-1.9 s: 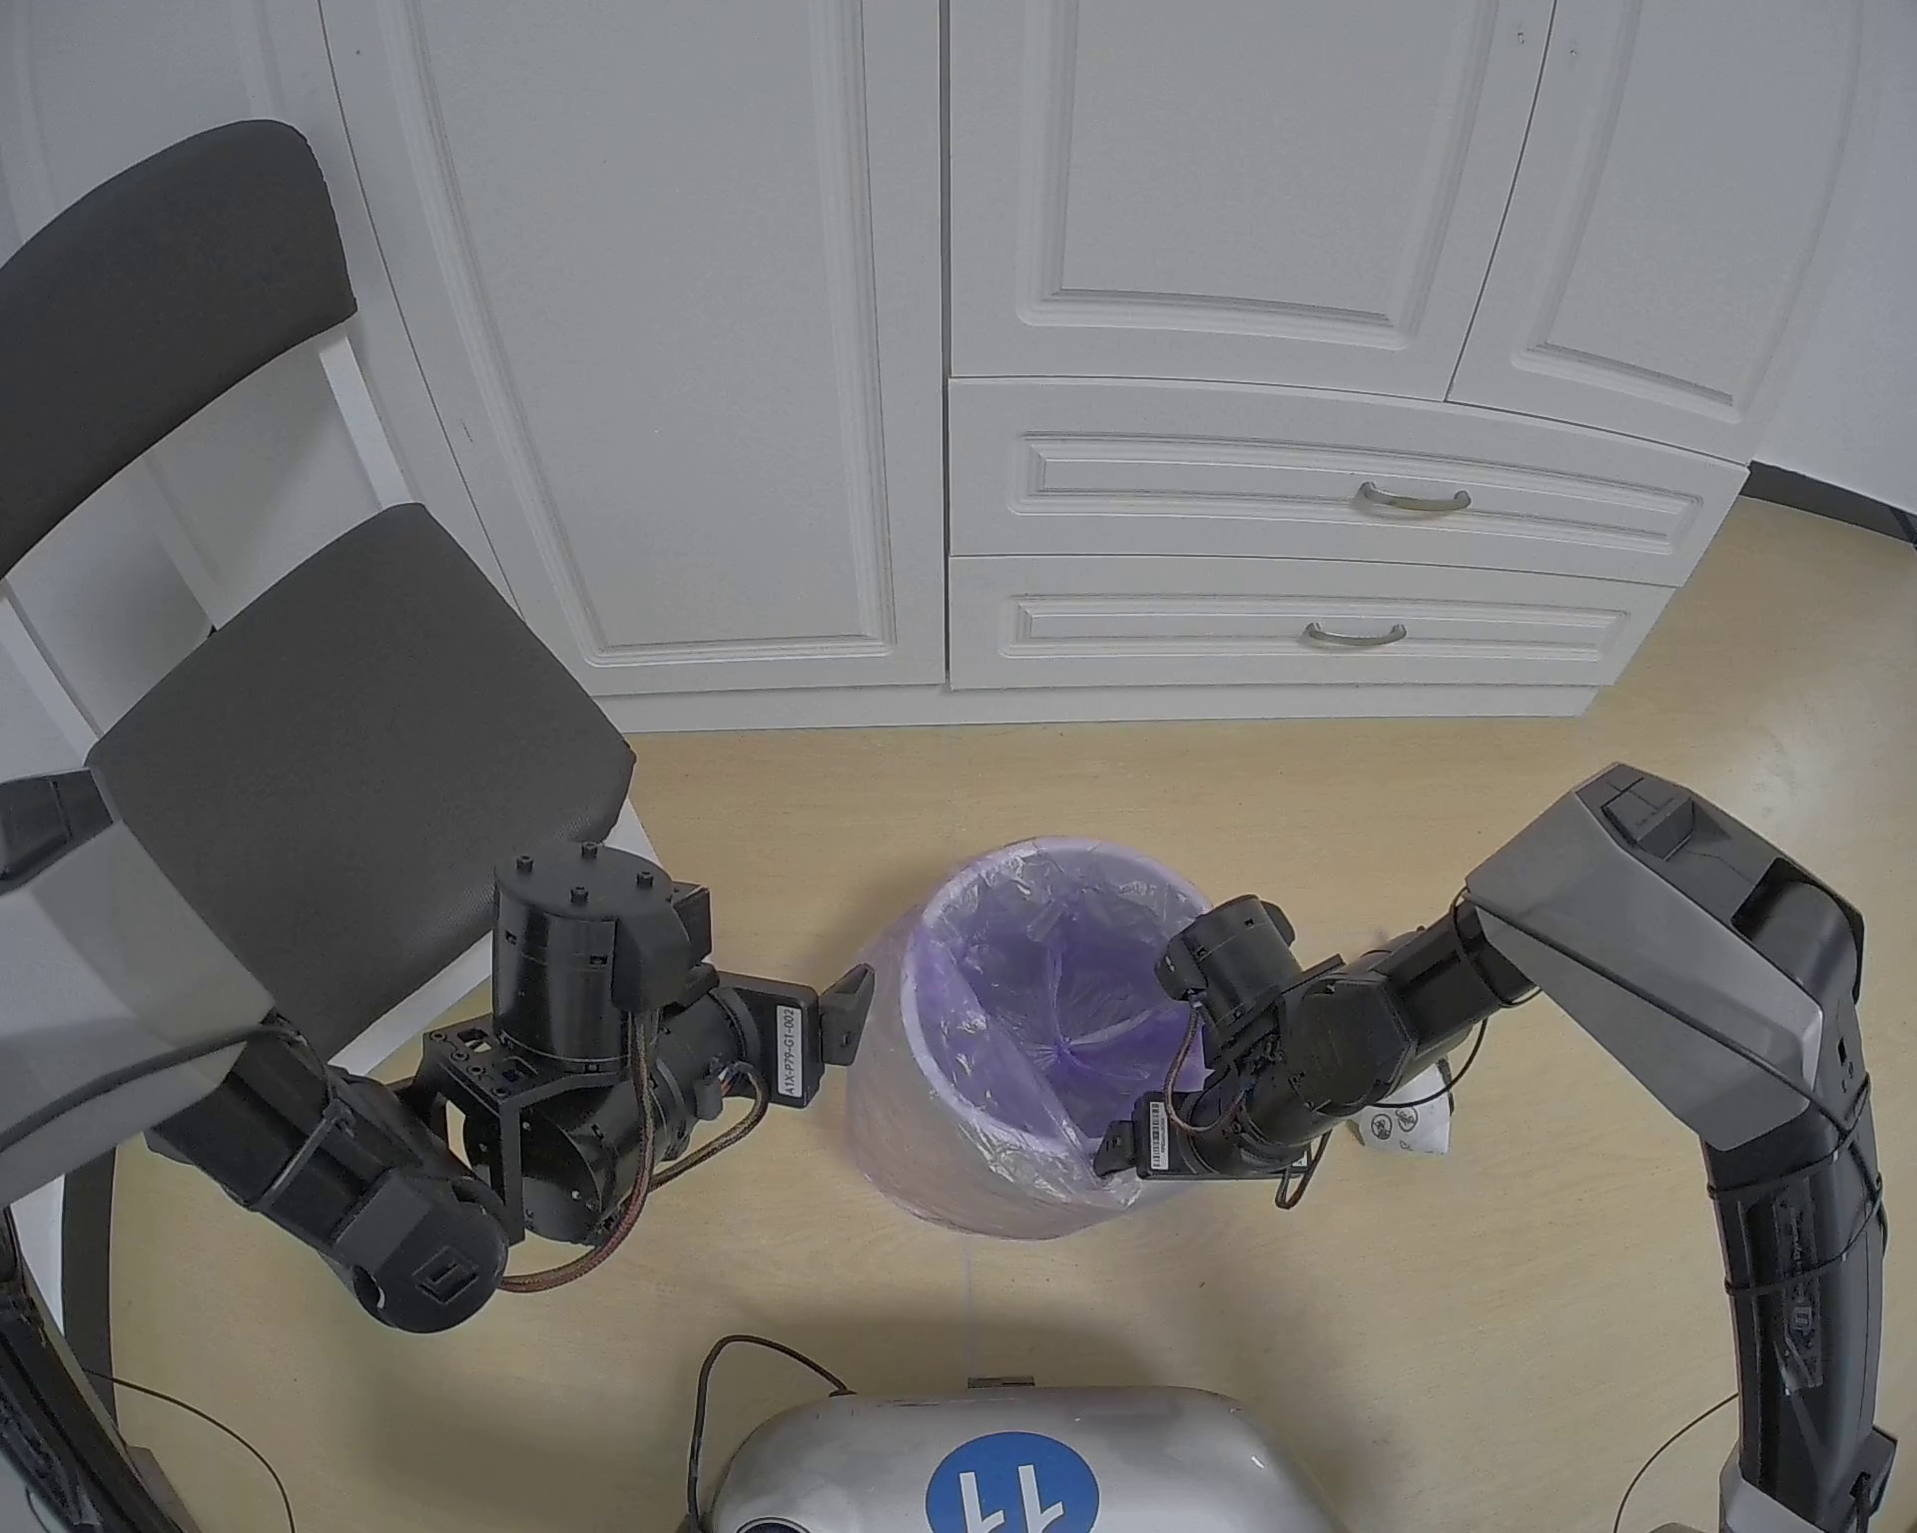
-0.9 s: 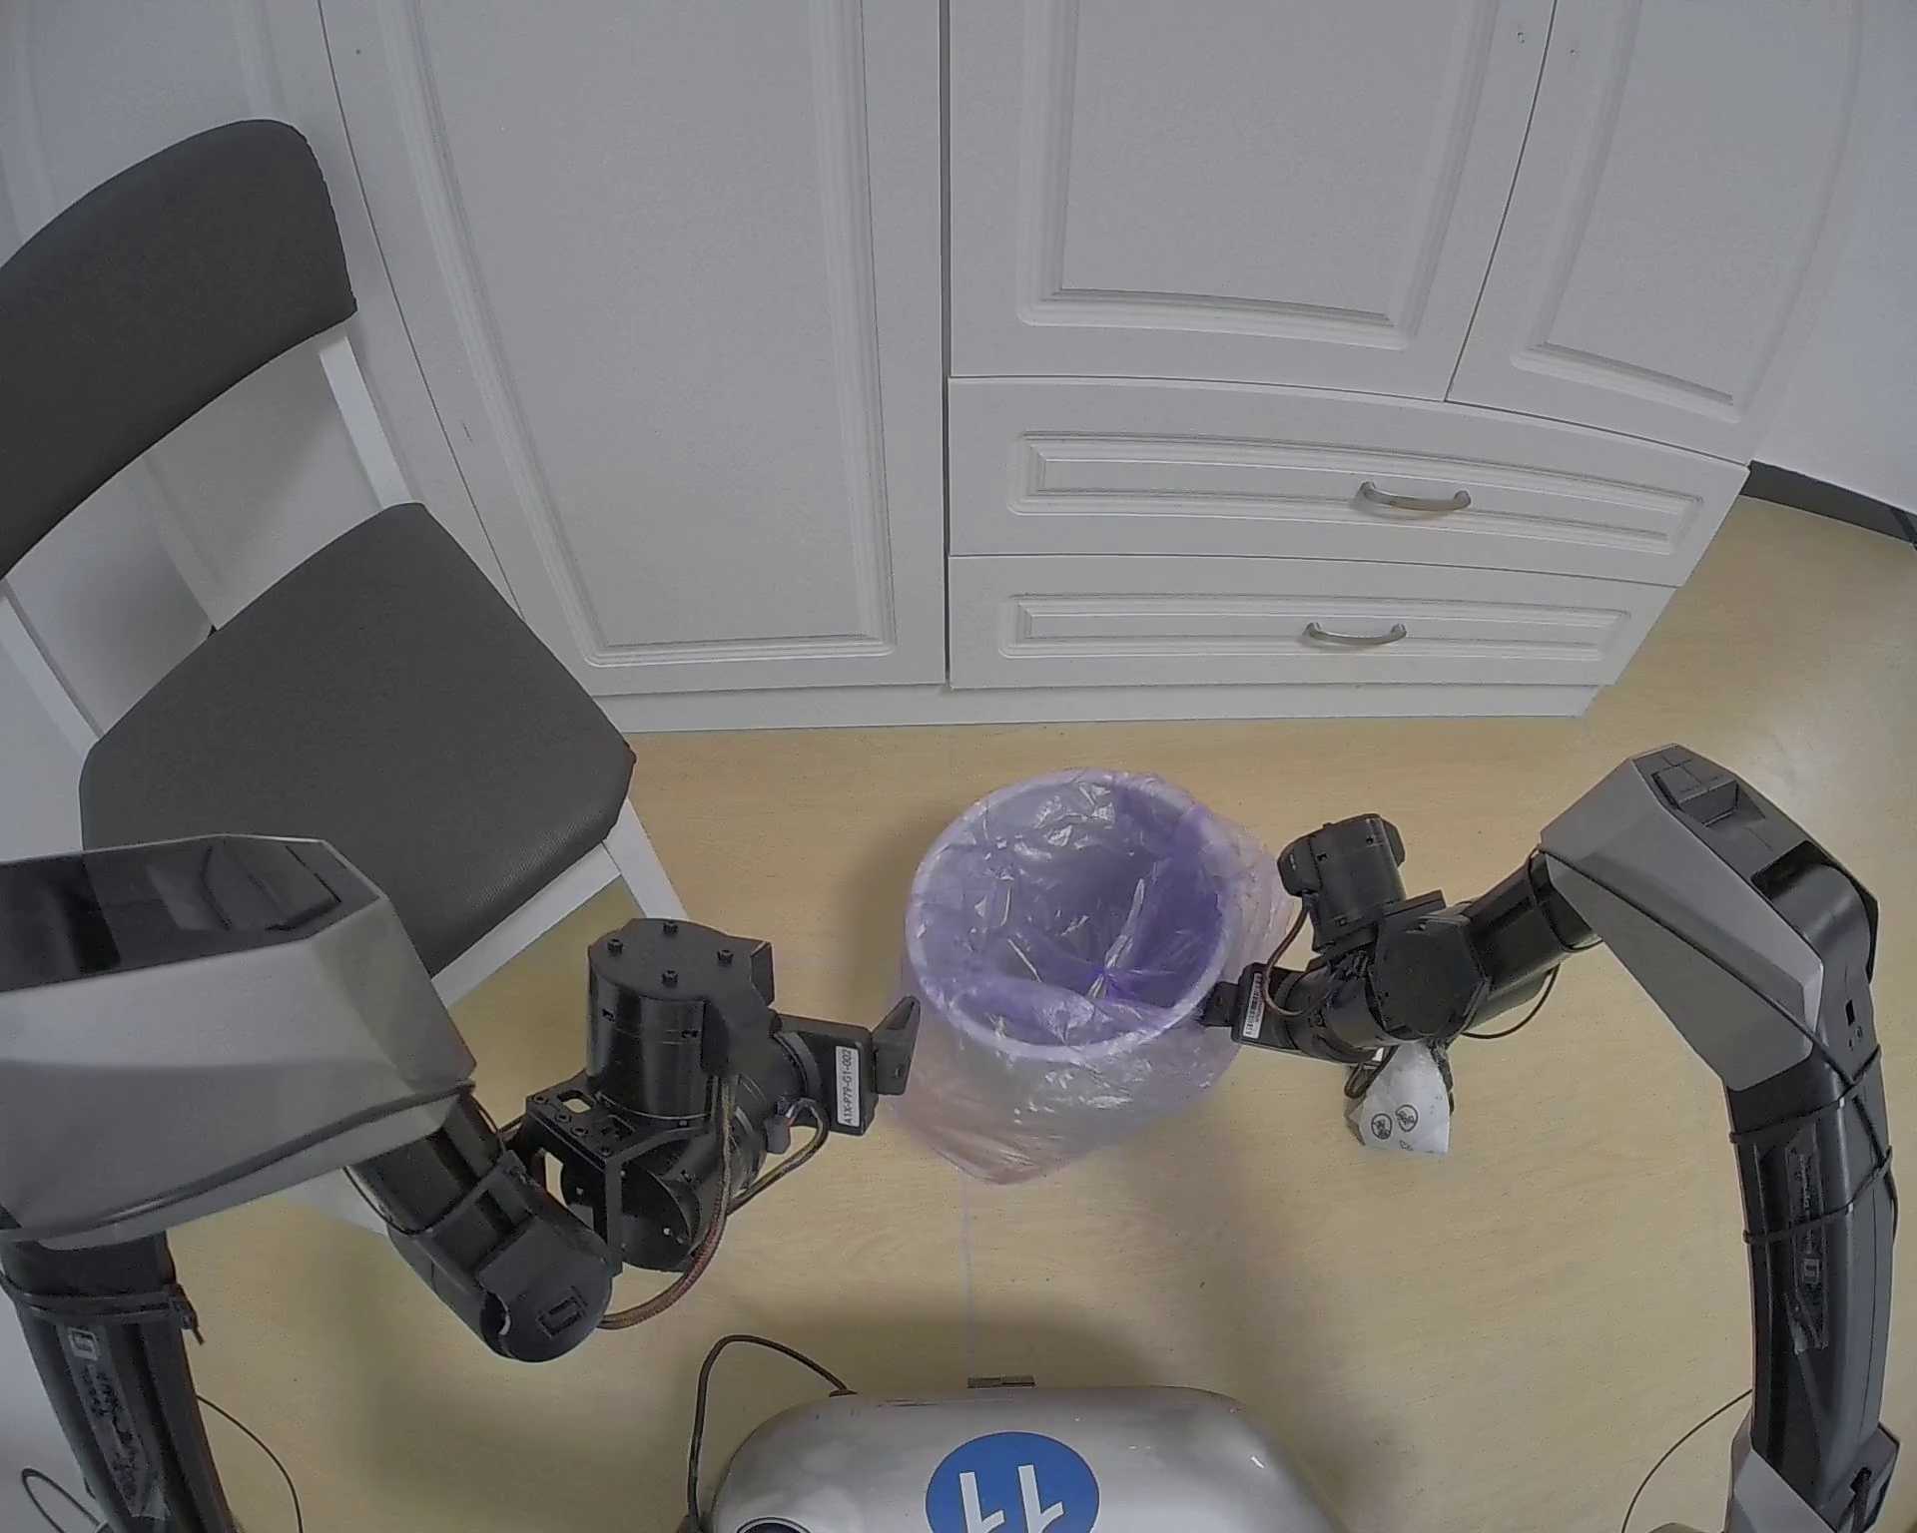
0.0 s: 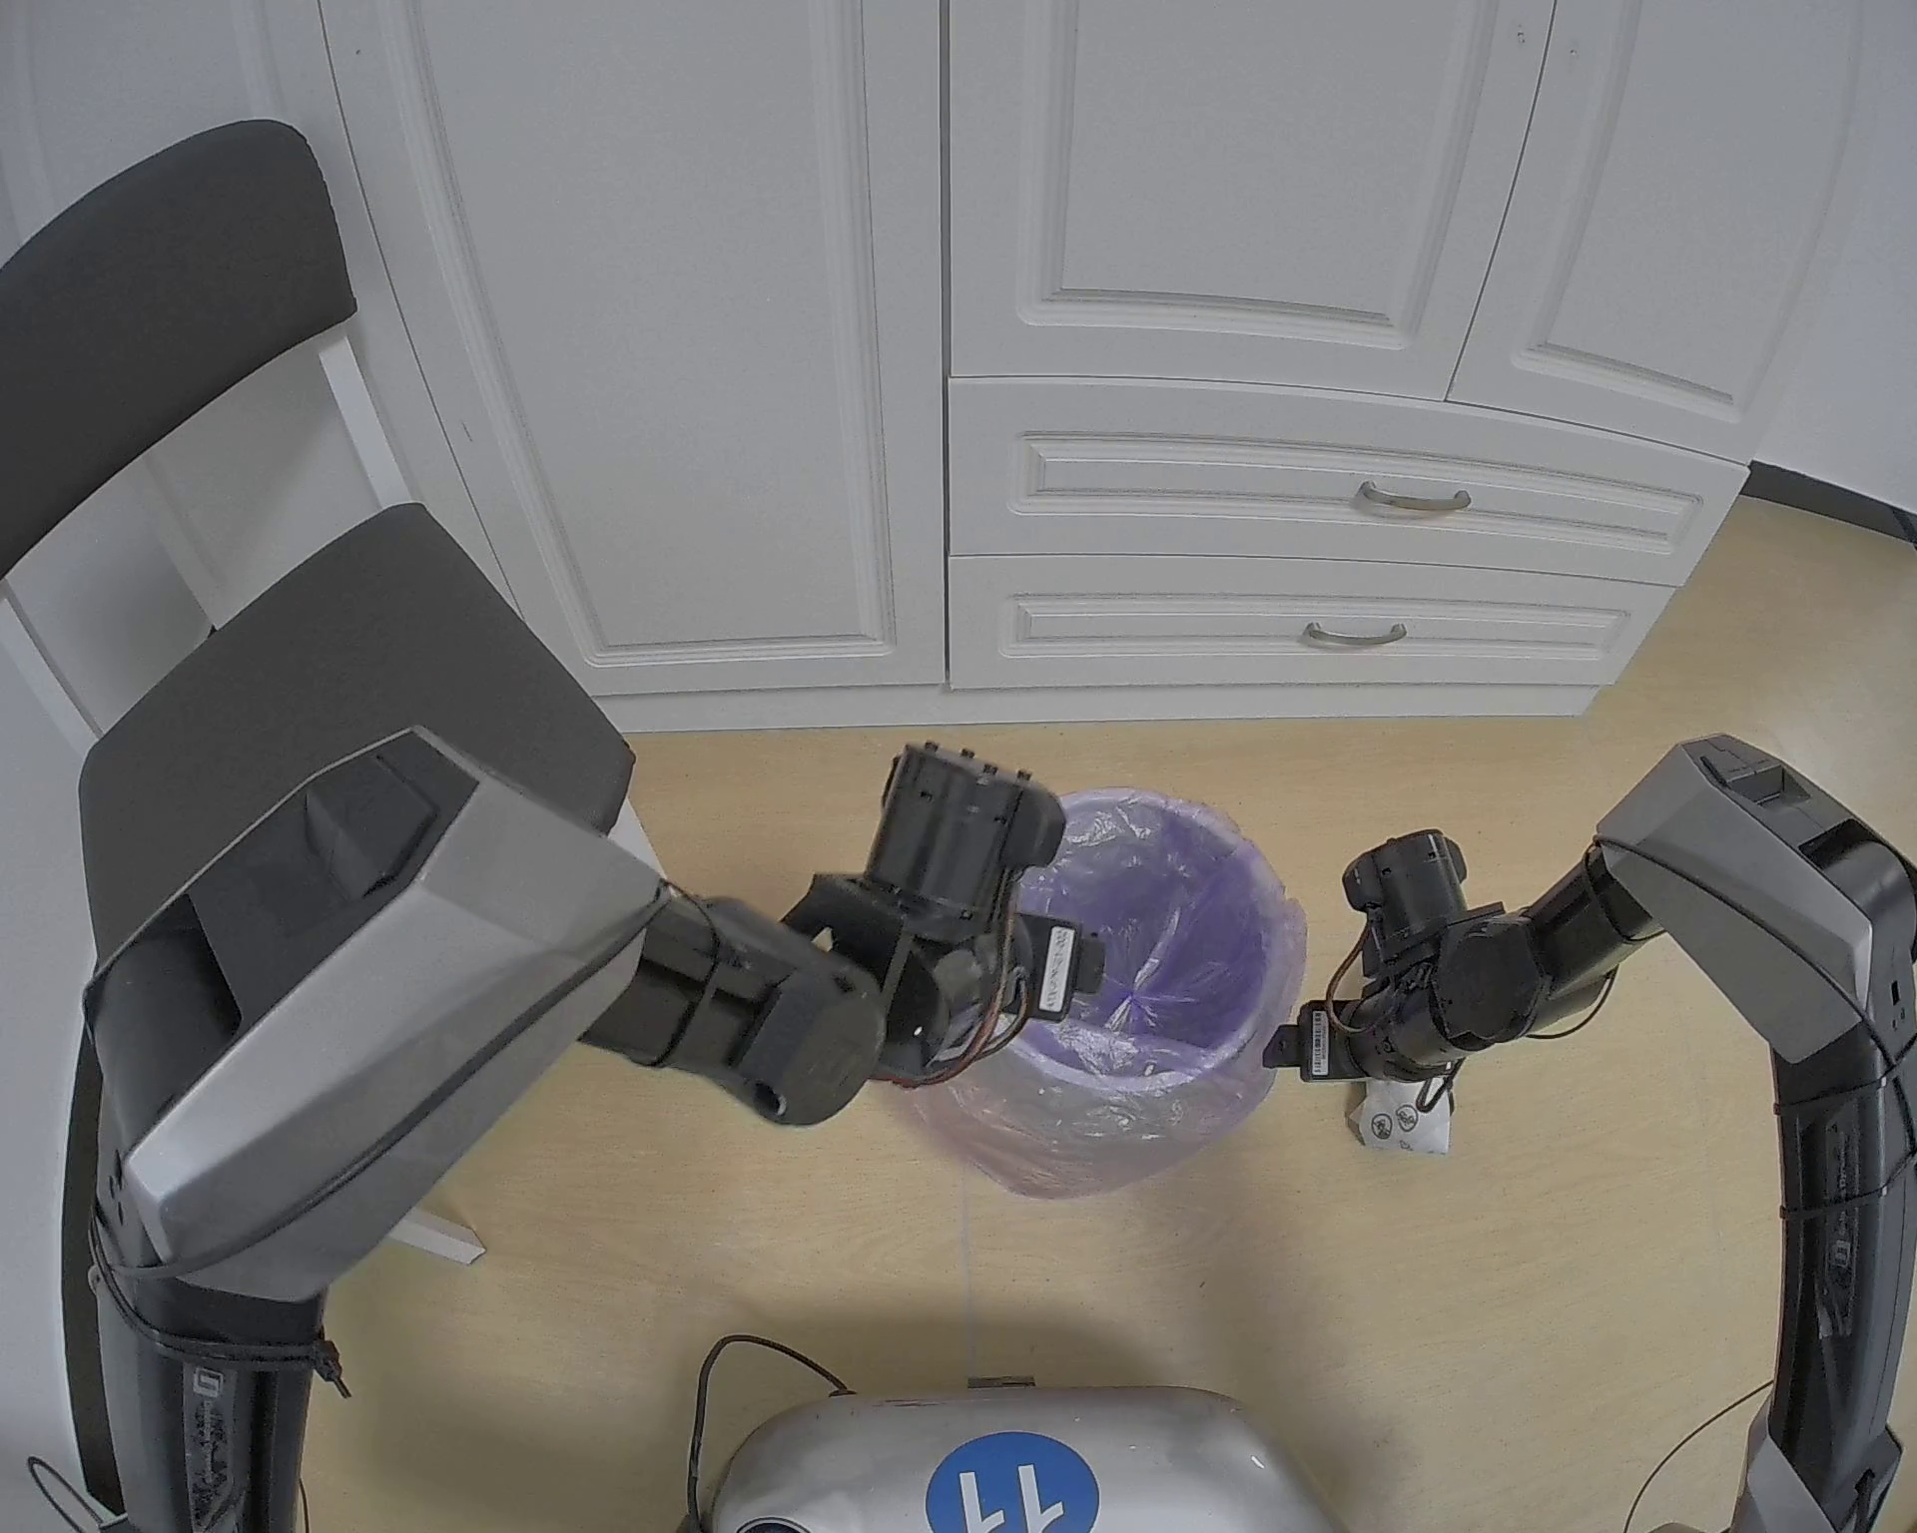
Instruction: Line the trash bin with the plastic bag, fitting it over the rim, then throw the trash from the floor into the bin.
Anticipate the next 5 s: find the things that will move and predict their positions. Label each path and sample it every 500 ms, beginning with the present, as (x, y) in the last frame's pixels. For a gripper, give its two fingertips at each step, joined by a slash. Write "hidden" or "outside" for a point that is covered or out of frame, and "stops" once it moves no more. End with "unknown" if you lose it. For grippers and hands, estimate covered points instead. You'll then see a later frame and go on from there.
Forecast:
robot's left gripper: (926, 919)/(1083, 948) (960, 962)/(1110, 995) (946, 971)/(1084, 994) (925, 1001)/(1065, 1024) (907, 1135)/(1059, 1179) (888, 1120)/(1031, 1155) (869, 1075)/(999, 1092) (813, 1064)/(936, 1073) (789, 1079)/(920, 1095) (815, 1057)/(950, 1070) (854, 1030)/(983, 1039)
robot's right gripper: (1272, 1061)/(1389, 1059) (1330, 1040)/(1448, 1025) (1361, 1006)/(1477, 995) (1362, 999)/(1479, 989) (1371, 993)/(1488, 984) (1371, 1001)/(1487, 991) (1368, 1015)/(1483, 1005) (1358, 1042)/(1471, 1031) (1280, 1086)/(1393, 1070) (1193, 1127)/(1305, 1118) (1169, 1186)/(1284, 1163)

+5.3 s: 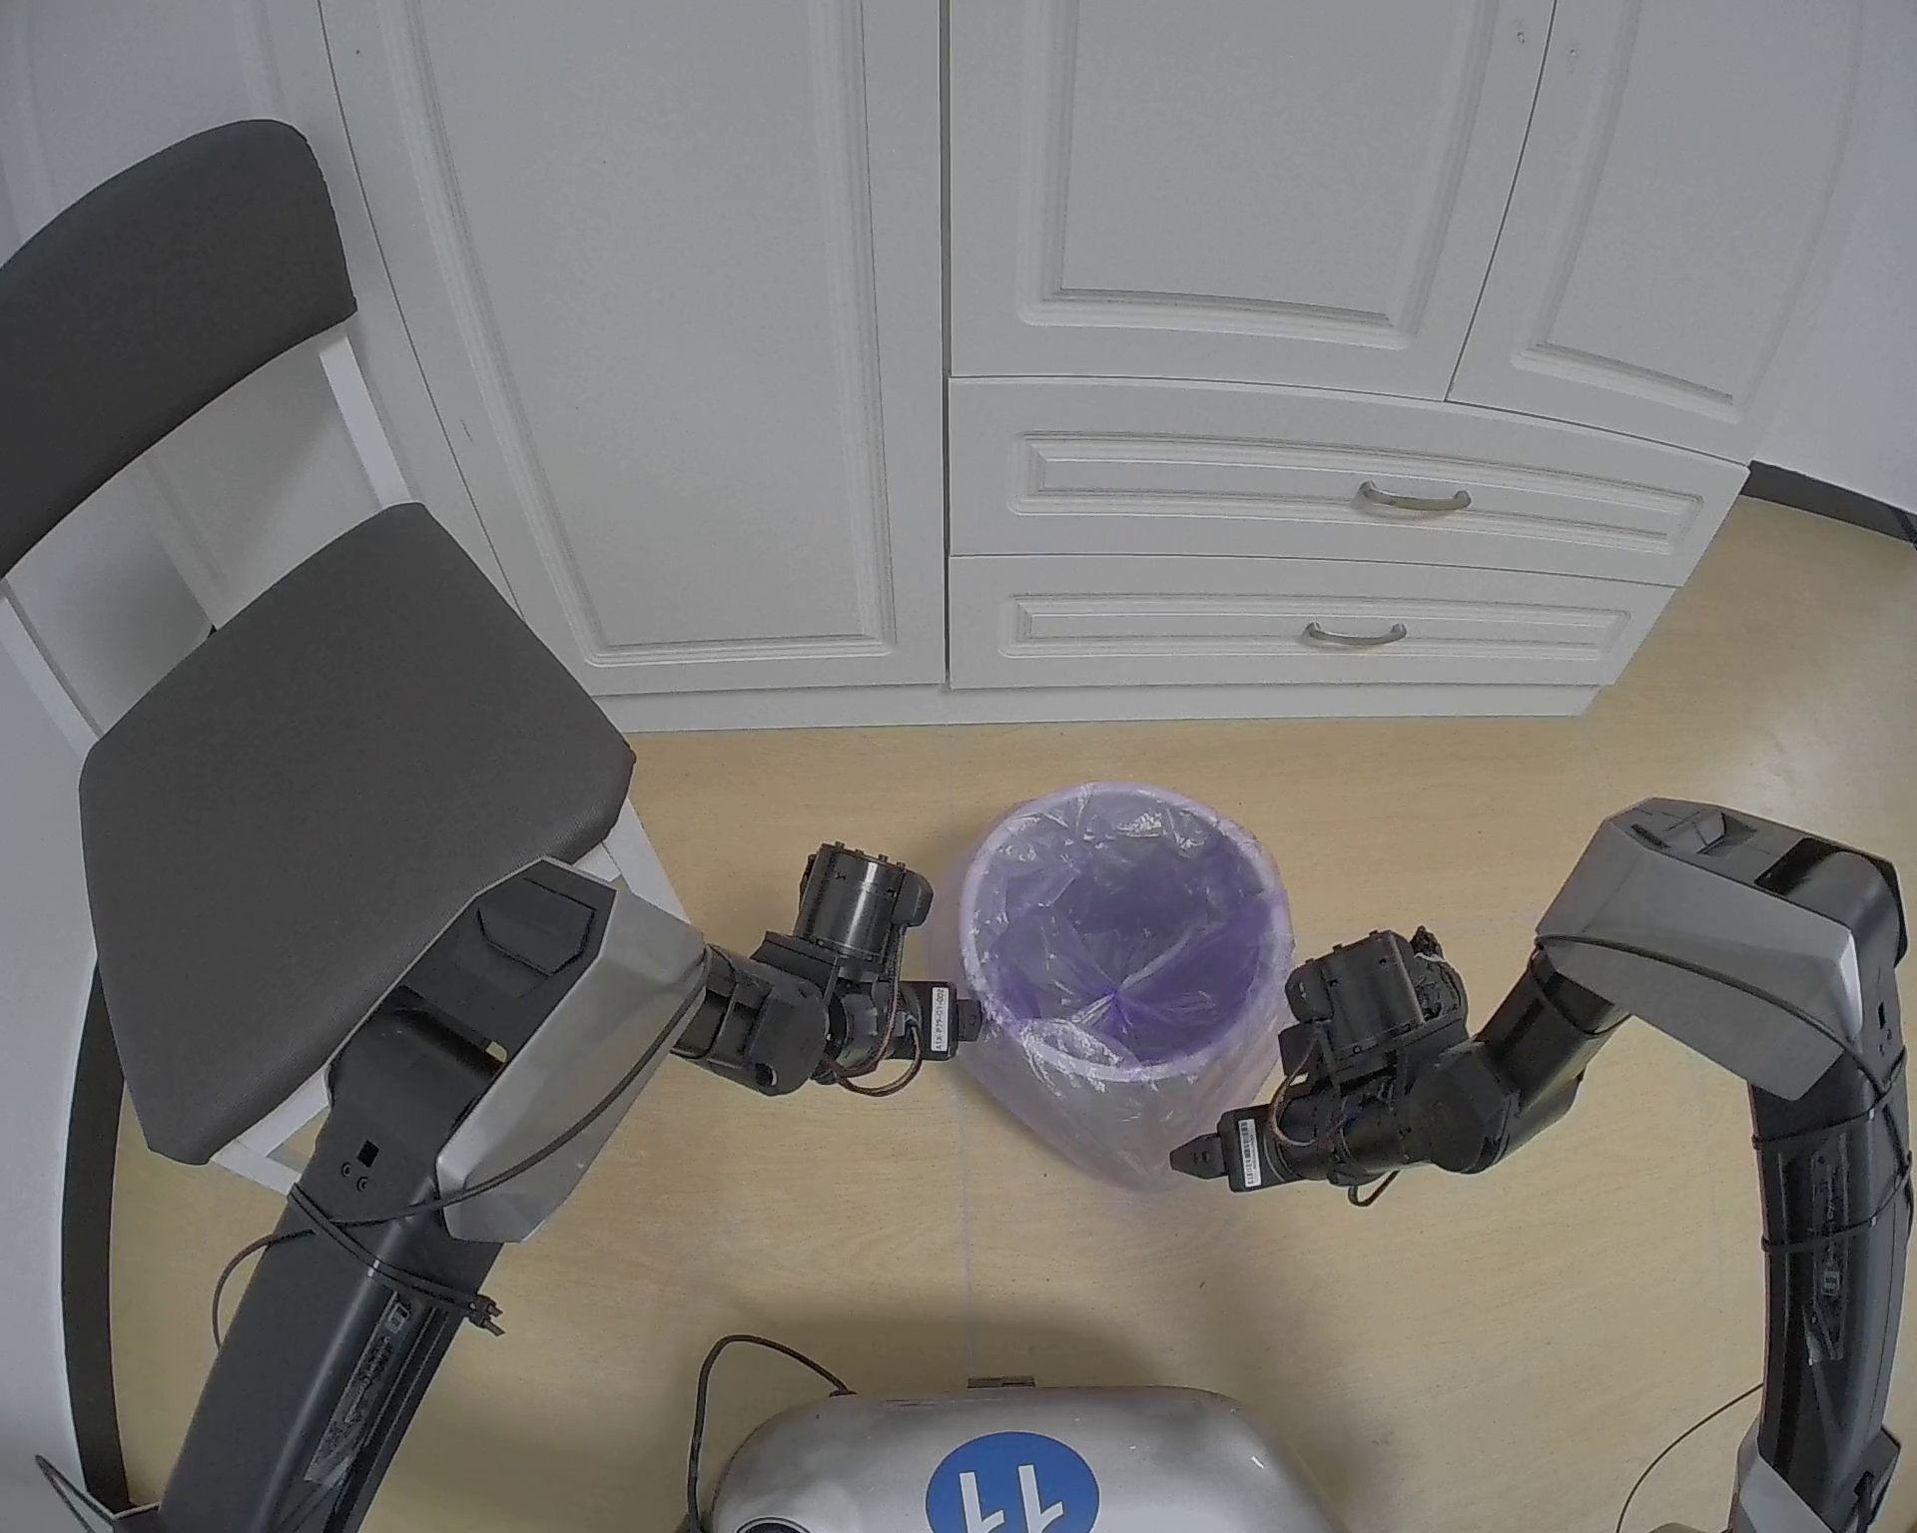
purple trash bin: (1120, 973) (1118, 971) (1106, 970) (1096, 972) (1093, 973) (1092, 974) (1089, 975) (1102, 976) (1102, 994) (1118, 1064) (1195, 1150)
translucent purple plastic bag: (1117, 985) (1113, 981) (1102, 979) (1094, 984) (1095, 988) (1096, 988) (1094, 988) (1106, 990) (1105, 1005) (1117, 1069) (1183, 1141)
robot's left gripper: (850, 1020)/(973, 1023) (804, 1064)/(921, 1076) (780, 1076)/(902, 1093) (770, 1074)/(897, 1092) (768, 1040)/(898, 1053) (779, 980)/(907, 977) (790, 933)/(917, 922) (782, 909)/(906, 894) (793, 886)/(914, 862) (809, 937)/(931, 913) (801, 924)/(922, 898)
robot's right gripper: (1181, 1163)/(1298, 1140) (1281, 1030)/(1390, 1026) (1285, 889)/(1380, 931) (1245, 978)/(1340, 1014) (1265, 1041)/(1367, 1045) (1297, 894)/(1395, 927) (1243, 923)/(1337, 959) (1269, 943)/(1363, 967) (1247, 881)/(1338, 911) (1236, 942)/(1329, 967) (1254, 946)/(1347, 970)

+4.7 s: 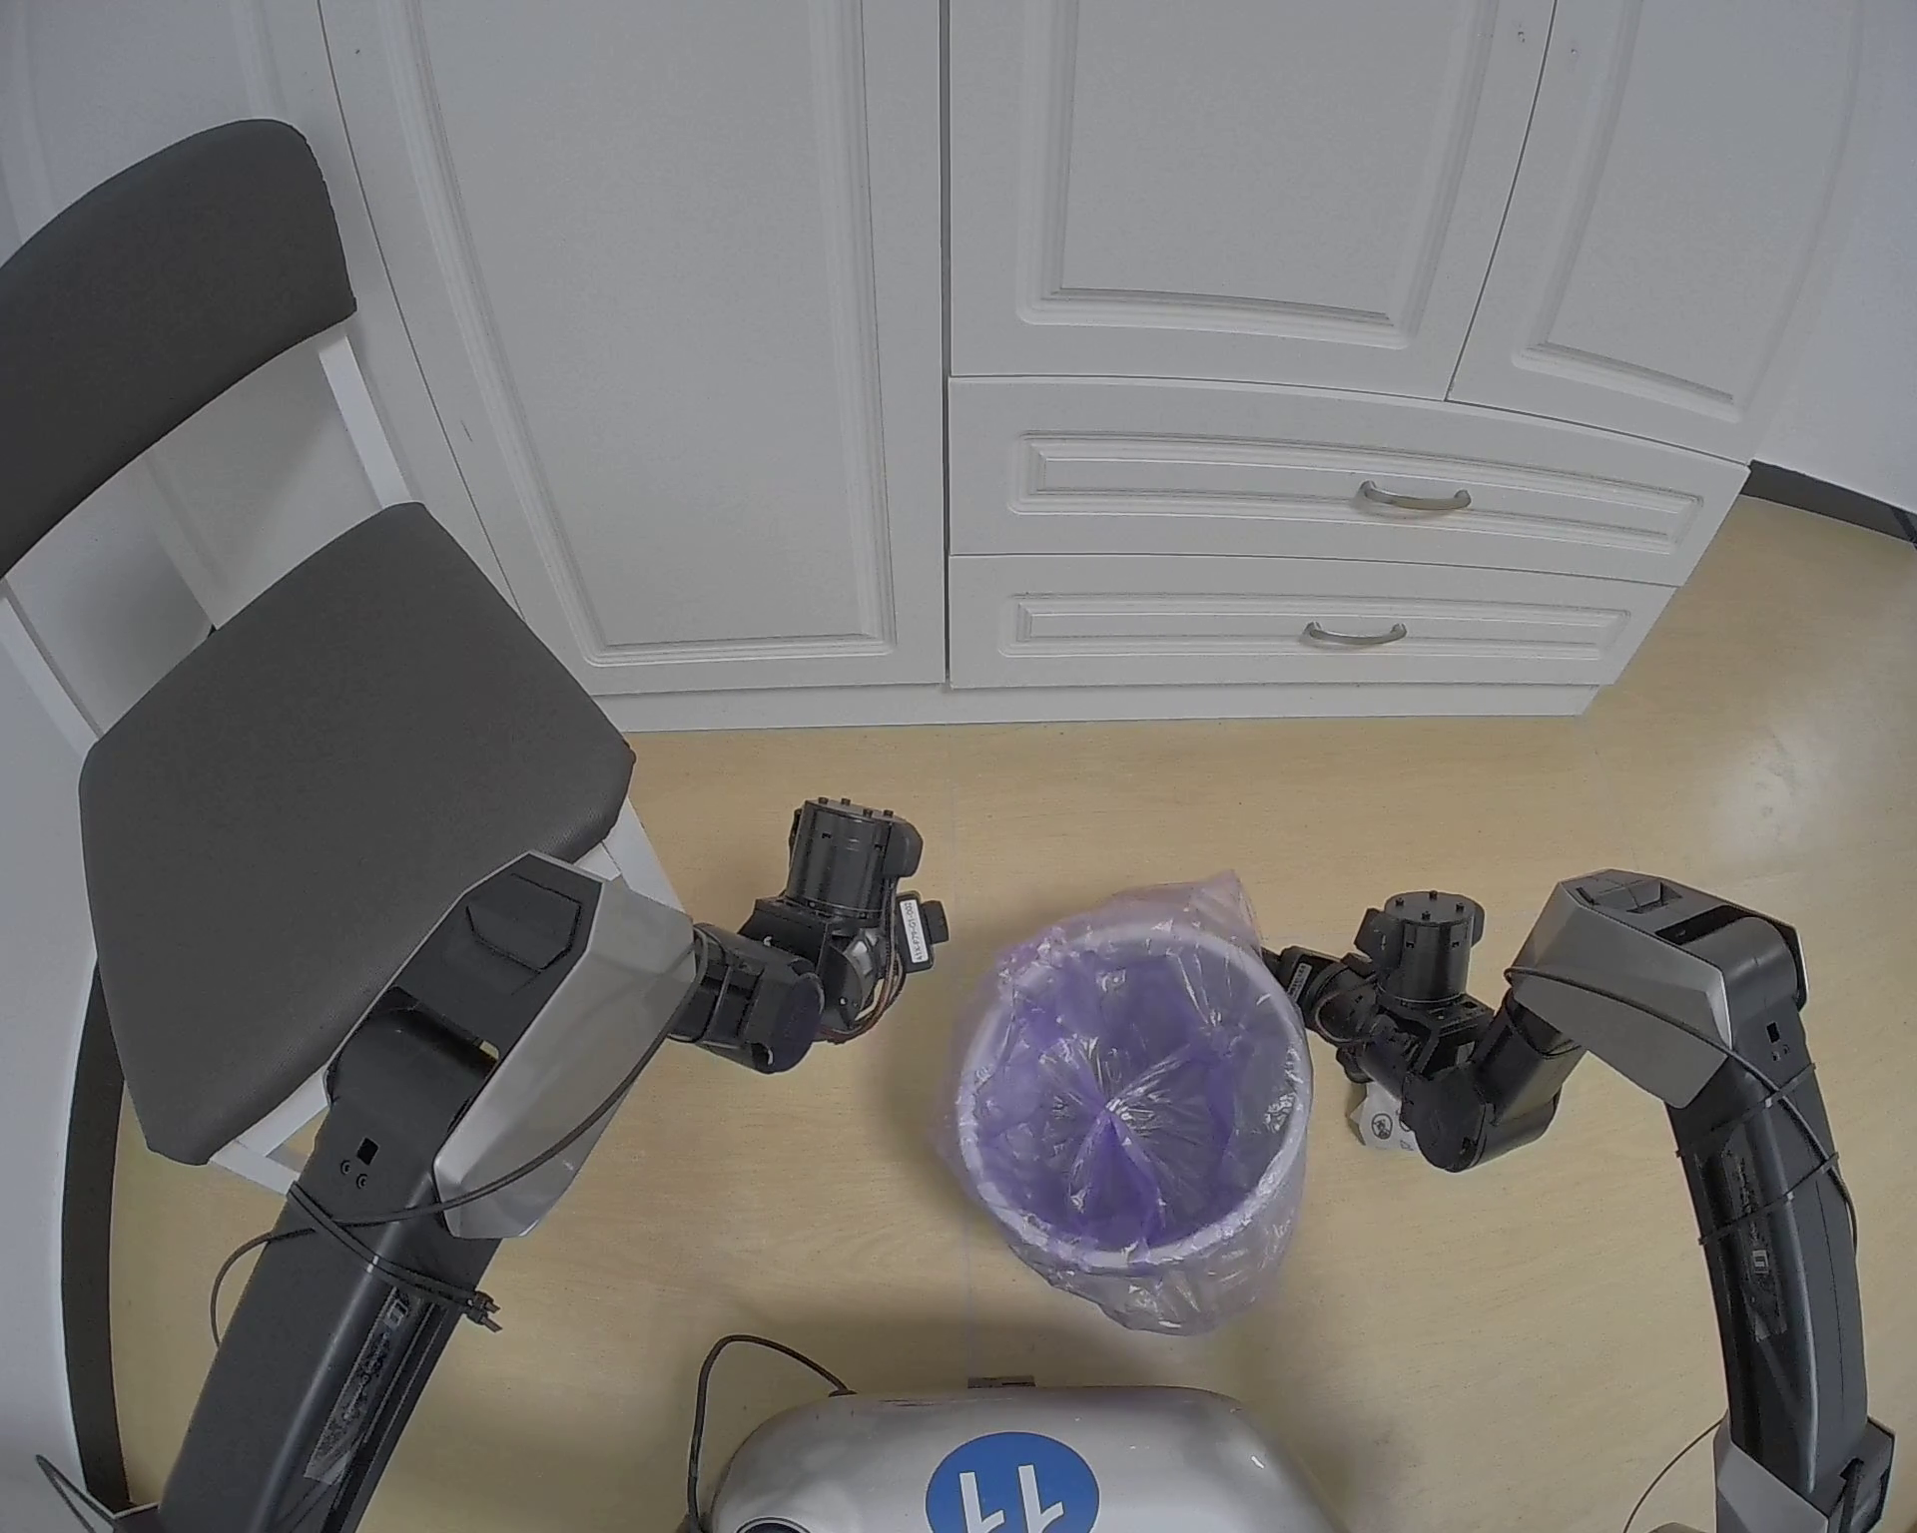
purple trash bin: (1132, 1102) (1237, 1183) (1245, 1177) stops
translucent purple plastic bag: (1129, 1105) (1219, 1165) (1225, 1175) stops
black and white trash bundle: (1402, 1057) (1402, 1057) (1402, 1057) (1402, 1057) (1402, 1057) (1402, 1057) (1426, 1012) (1451, 967) (1468, 927) (1393, 945) (1318, 964)
robot's left gripper: (802, 940)/(924, 916) (800, 927)/(921, 900) (790, 961)/(918, 941) (742, 1029)/(885, 1031) (713, 1046)/(868, 1049) (724, 1102)/(877, 1112) (730, 1100)/(882, 1109) (721, 1087)/(875, 1095) (662, 977)/(835, 989) (575, 891)/(763, 919) (497, 841)/(692, 887)
robot's right gripper: (1237, 945)/(1330, 970) (1280, 972)/(1375, 990) (1313, 968)/(1410, 988) (1393, 979)/(1492, 989) (1401, 954)/(1493, 964) (1380, 1058)/(1470, 1056) (1398, 1080)/(1420, 1081) (1433, 993)/(1441, 999) (1494, 858)/(1500, 866) (1364, 874)/(1373, 877) (1297, 995)/(1308, 994)

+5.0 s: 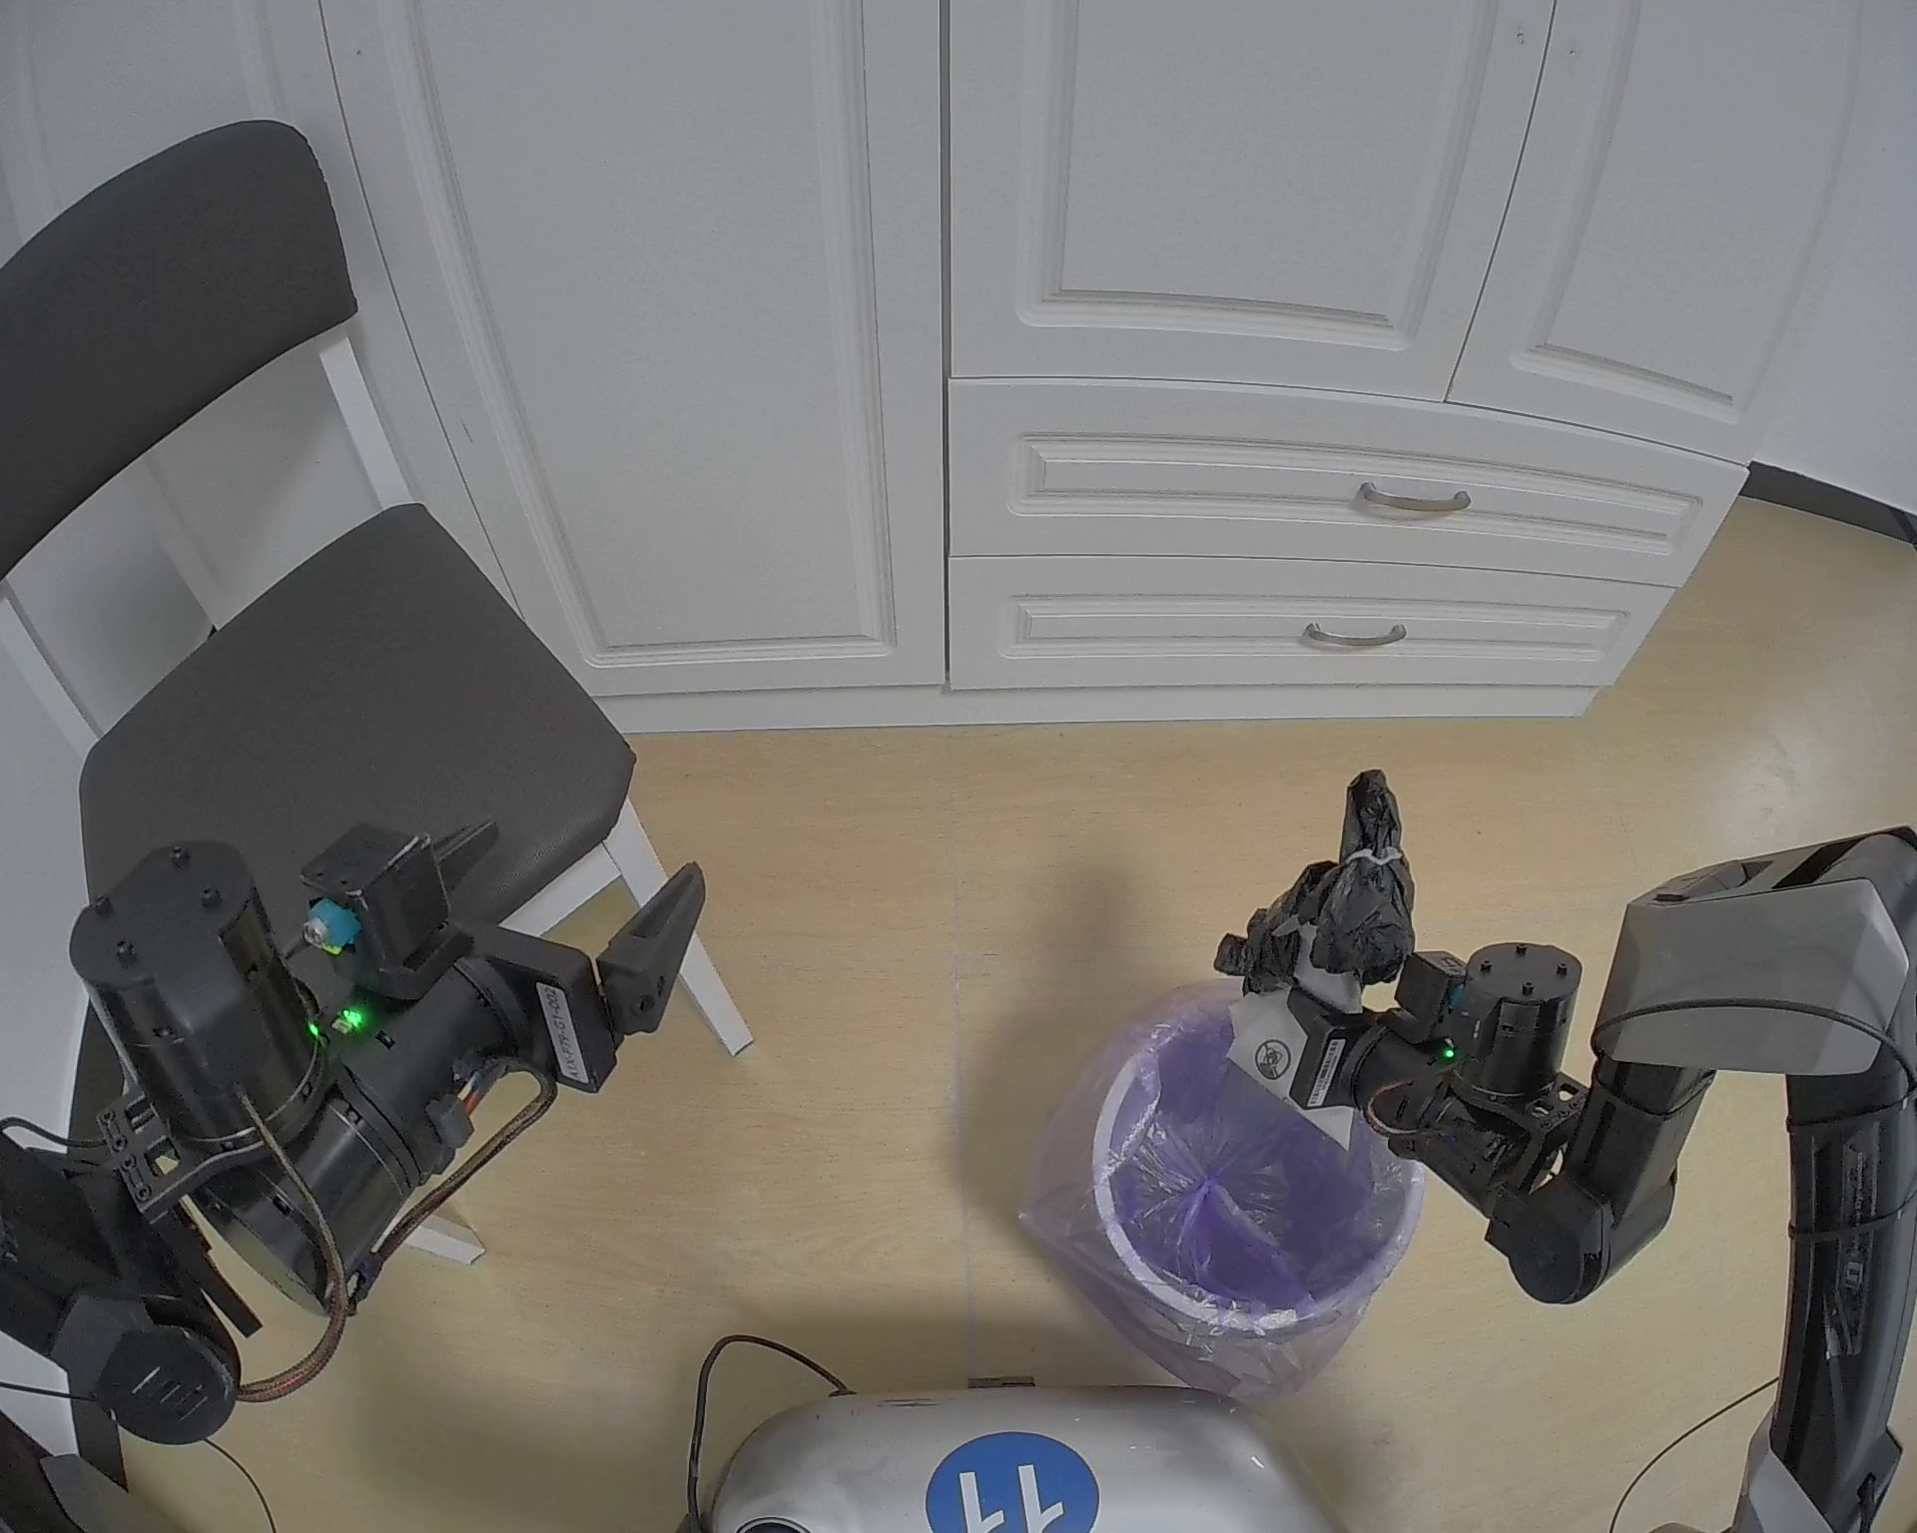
black and white trash bundle: (1318, 964) (1297, 1022) (1275, 1077) (1257, 1110) (1247, 1127) (1239, 1149) stops
robot's left gripper: (497, 841)/(692, 887) (438, 813)/(630, 854) (437, 816)/(627, 858) (439, 818)/(630, 860) (441, 822)/(632, 865) (440, 824)/(631, 866) (396, 796)/(584, 834) (170, 705)/(350, 740) outside/(148, 687) outside outside
robot's right gripper: (1297, 995)/(1308, 994) (1282, 1057)/(1293, 1056) (1262, 1114)/(1273, 1112) (1247, 1154)/(1258, 1152) (1203, 1168)/(1294, 1152) (1194, 1154)/(1306, 1132) (1305, 993)/(1429, 954) (1577, 812)/(1698, 798) (1774, 856)/(1870, 851) outside outside

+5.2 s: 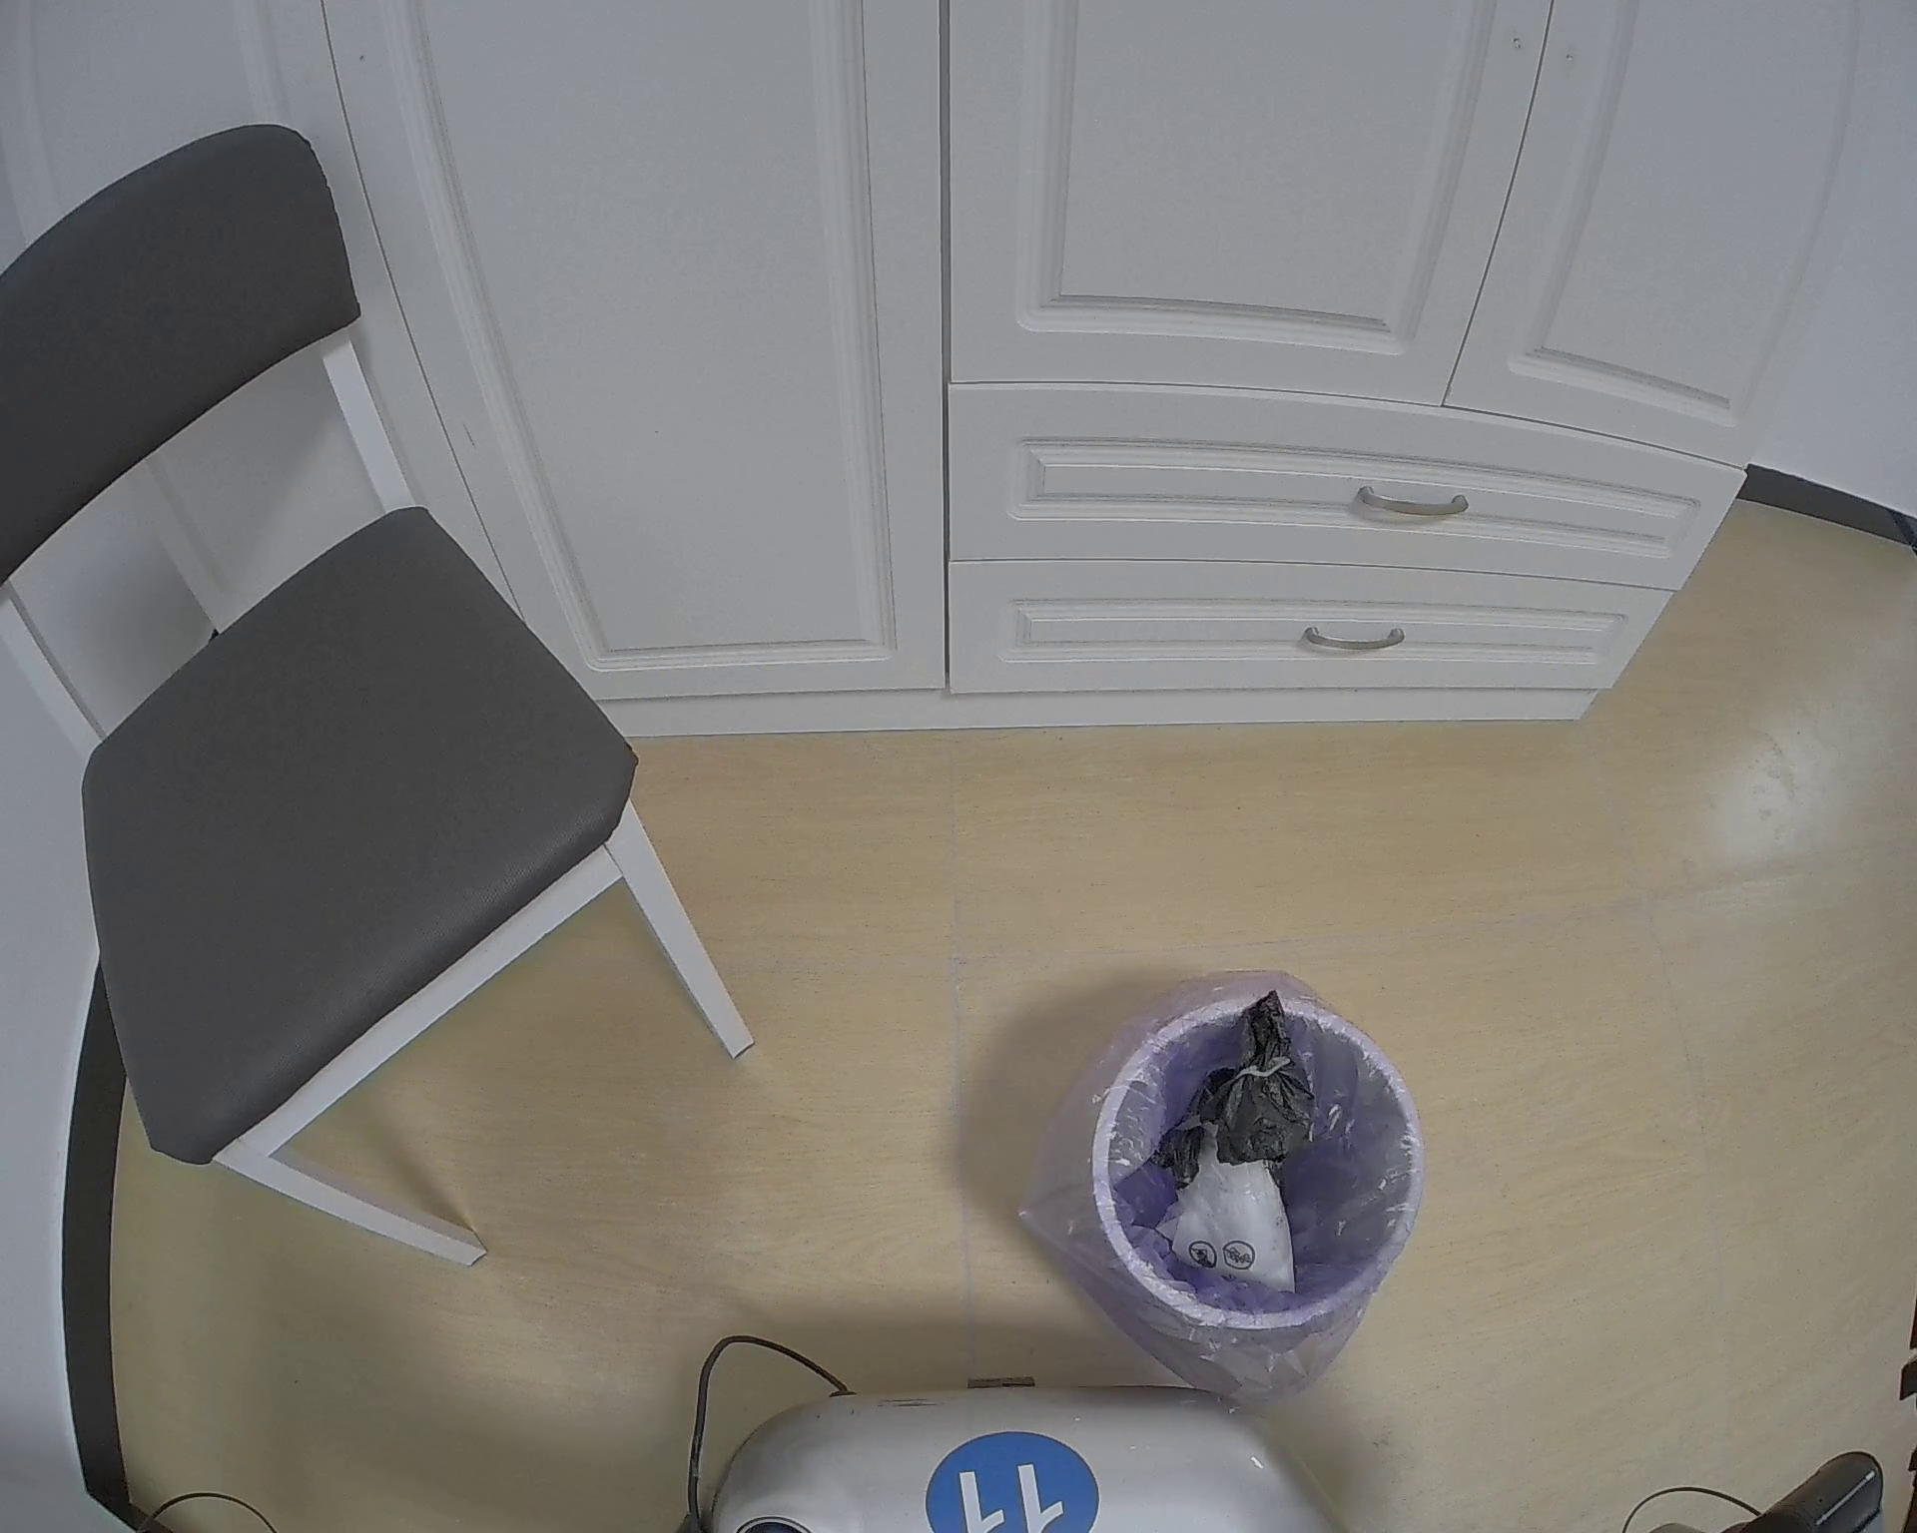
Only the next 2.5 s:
robot's left gripper: outside outside/(71, 1257) (46, 1268)/(179, 1324) (92, 1293)/(234, 1370) (92, 1293)/(234, 1369) unknown
robot's right gripper: outside (1868, 1219)/outside (1836, 1251)/outside (1817, 1269)/(1912, 1220) (1814, 1273)/(1911, 1221) unknown

